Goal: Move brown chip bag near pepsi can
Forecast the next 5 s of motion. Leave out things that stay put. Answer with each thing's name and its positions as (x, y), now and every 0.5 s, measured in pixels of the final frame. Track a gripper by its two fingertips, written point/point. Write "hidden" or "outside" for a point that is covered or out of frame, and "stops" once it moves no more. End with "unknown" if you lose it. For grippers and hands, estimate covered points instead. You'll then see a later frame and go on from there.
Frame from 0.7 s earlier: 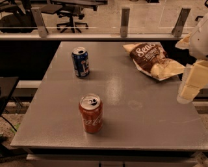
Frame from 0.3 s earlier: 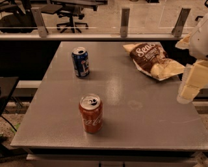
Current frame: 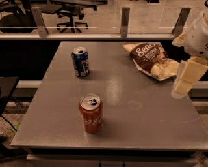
brown chip bag: (155, 61) (155, 61) (155, 61) (155, 61) (155, 61) (154, 60) (151, 59) (142, 57) (127, 58) (117, 57) (111, 58)
robot gripper: (177, 96)/(173, 43) (163, 87)/(167, 42) (153, 79)/(162, 44) (149, 75)/(160, 48) (149, 73)/(159, 51) (150, 72)/(158, 55) (149, 68)/(155, 58) (144, 64)/(148, 60) (135, 63)/(138, 59) (124, 62)/(127, 58) (118, 63)/(121, 59)

